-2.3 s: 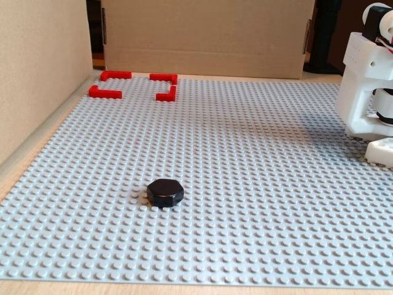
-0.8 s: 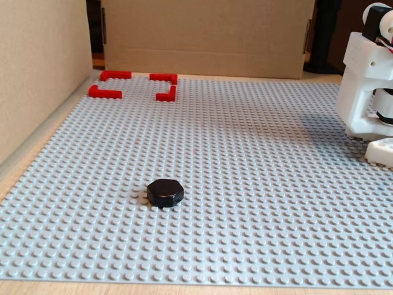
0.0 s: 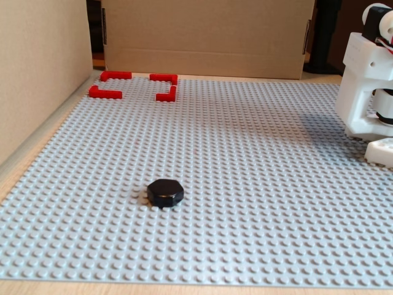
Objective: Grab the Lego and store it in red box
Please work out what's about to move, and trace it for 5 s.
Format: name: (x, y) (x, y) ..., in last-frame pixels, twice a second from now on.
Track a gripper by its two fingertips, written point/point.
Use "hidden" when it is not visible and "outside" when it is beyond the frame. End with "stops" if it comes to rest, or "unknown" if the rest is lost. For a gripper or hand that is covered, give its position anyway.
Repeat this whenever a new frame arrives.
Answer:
black hexagonal Lego piece: (165, 193) (165, 193) (165, 193) (165, 193) (165, 193) (165, 193) (165, 193) (165, 193) (161, 154) (150, 56) hidden
white robot gripper: outside outside outside (155, 57)/(145, 43) (151, 142)/(143, 119) (153, 162)/(147, 138) (173, 194)/(162, 165) (176, 209)/(165, 181) (164, 172)/(153, 147) (152, 64)/(140, 48) outside

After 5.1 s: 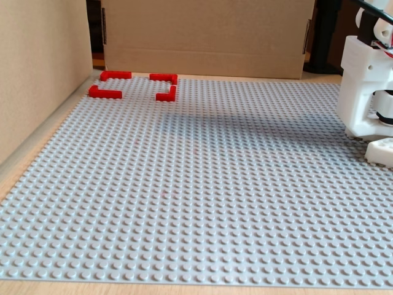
black hexagonal Lego piece: hidden hidden (145, 38) (150, 68) (154, 83) stops
white robot gripper: outside outside (138, 48)/(147, 44) (140, 55)/(151, 50) (141, 61)/(154, 55) outside outside outside outside outside outside

